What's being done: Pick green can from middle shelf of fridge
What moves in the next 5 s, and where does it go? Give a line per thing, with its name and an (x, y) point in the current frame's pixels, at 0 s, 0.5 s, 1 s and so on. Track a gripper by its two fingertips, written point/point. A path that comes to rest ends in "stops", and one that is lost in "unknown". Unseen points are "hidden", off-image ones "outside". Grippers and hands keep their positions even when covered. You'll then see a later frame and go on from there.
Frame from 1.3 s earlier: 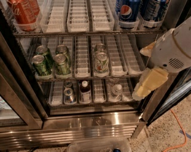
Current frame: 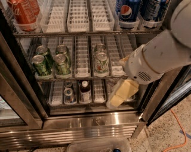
robot gripper: (108, 107)/(119, 61) (90, 111)/(105, 68) (74, 115)/(90, 74) (64, 115)/(84, 77) (60, 112)/(82, 76) (58, 109)/(82, 73) (58, 108)/(83, 73) (52, 105)/(79, 74) (45, 102)/(75, 75) (44, 97)/(76, 71) (42, 92)/(76, 69)

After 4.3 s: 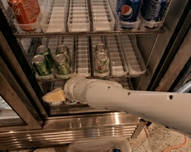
robot gripper: (43, 98)/(74, 73) (43, 94)/(76, 69) (41, 92)/(76, 68) (41, 90)/(76, 69) (39, 88)/(76, 71) (39, 84)/(76, 68) (39, 80)/(76, 64) (45, 73)/(73, 63) (51, 67)/(71, 61) (51, 66)/(71, 61) (52, 65)/(70, 61)

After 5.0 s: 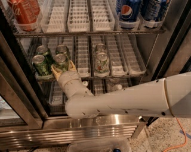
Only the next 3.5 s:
light green can: (62, 65) (62, 65) (63, 64) (62, 62) (62, 60) (62, 60) (61, 61) (61, 64)
robot gripper: (52, 65)/(70, 61) (53, 65)/(70, 60) (53, 64)/(71, 60) (53, 62)/(71, 58) (52, 60)/(70, 55) (52, 60)/(71, 55) (51, 62)/(70, 55) (51, 66)/(70, 58)

